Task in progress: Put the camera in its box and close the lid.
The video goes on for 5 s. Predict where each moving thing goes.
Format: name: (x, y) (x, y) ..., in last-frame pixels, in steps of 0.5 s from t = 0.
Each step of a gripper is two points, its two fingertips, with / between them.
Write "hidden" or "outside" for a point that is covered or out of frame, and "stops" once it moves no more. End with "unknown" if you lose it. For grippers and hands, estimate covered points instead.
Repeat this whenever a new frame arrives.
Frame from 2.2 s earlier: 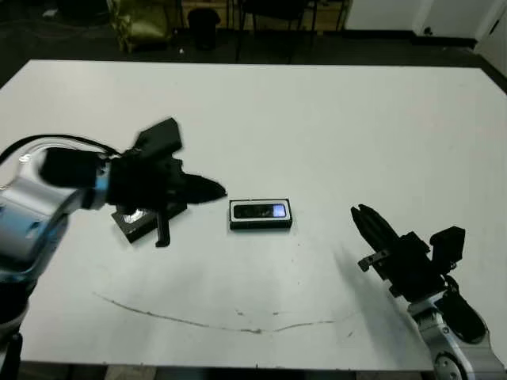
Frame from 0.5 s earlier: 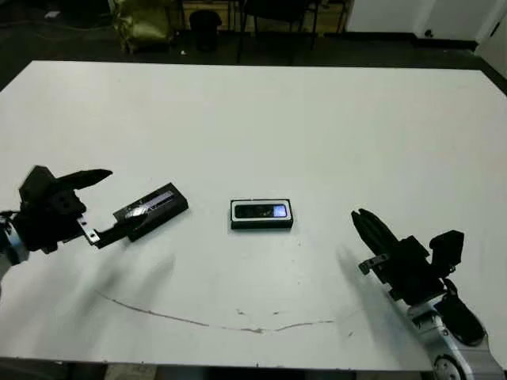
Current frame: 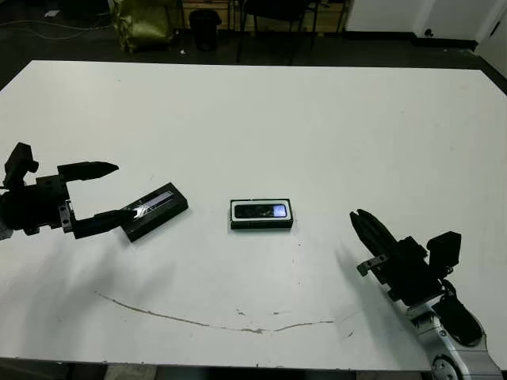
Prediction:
black box lid: (151, 212) (151, 212) (151, 212) (151, 212) (151, 212) (151, 212) (151, 212) (151, 212) (151, 212) (149, 213) (160, 191)
left gripper: (118, 167)/(137, 212) (119, 172)/(141, 214) (120, 176)/(146, 215) (123, 182)/(150, 218) (130, 188)/(154, 224) (132, 194)/(154, 229) (132, 201)/(153, 237) (133, 201)/(154, 238) (134, 202)/(154, 236) (132, 207)/(151, 235) (139, 185)/(158, 214)

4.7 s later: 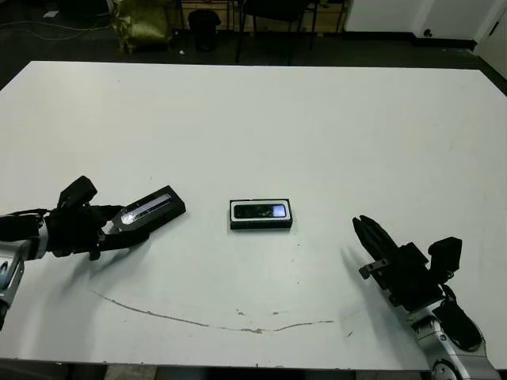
black box lid: (148, 213) (168, 176) (218, 167) (250, 184) (262, 196) (268, 197) (269, 195) (266, 199) (265, 202) (269, 202) (265, 207)
left gripper: (131, 209)/(149, 235) (145, 169)/(164, 199) (196, 154)/(210, 190) (230, 166)/(237, 203) (243, 176)/(248, 212) (250, 177)/(254, 213) (251, 175)/(255, 210) (249, 180)/(253, 214) (250, 183)/(253, 217) (251, 183)/(257, 217) (248, 188)/(253, 222)
right gripper: (353, 218)/(360, 215) (351, 218)/(359, 215) (350, 218)/(358, 216) (349, 218)/(357, 216) (349, 218)/(357, 216) (360, 210)/(369, 207) (382, 191)/(391, 189) (391, 186)/(401, 185) (389, 190)/(398, 190) (389, 194)/(398, 193) (387, 196)/(396, 195)

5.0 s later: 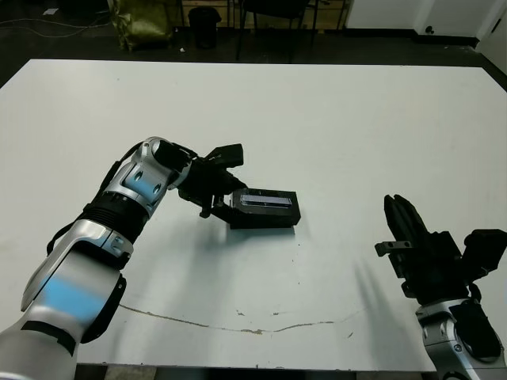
left gripper: (248, 188)/(253, 222) (247, 188)/(252, 222) (244, 189)/(250, 224) (240, 192)/(247, 228) (238, 195)/(247, 231) (238, 196)/(246, 232) (235, 193)/(240, 234) (232, 190)/(235, 236) (188, 186)/(194, 231) (160, 172)/(174, 207) (206, 158)/(219, 174)

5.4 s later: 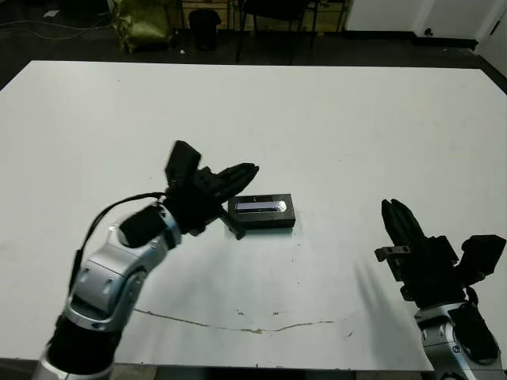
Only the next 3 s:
left gripper: (254, 164)/(259, 167) (261, 195)/(266, 198) (268, 199)/(273, 201) (267, 199)/(272, 202) (217, 168)/(223, 171) (149, 140)/(155, 140) (119, 153)/(124, 151)
right gripper: (384, 199)/(393, 199) (385, 198)/(394, 197) (386, 199)/(394, 199) (387, 202)/(396, 201) (390, 194)/(400, 194) (396, 171)/(406, 170) (398, 150)/(409, 149)

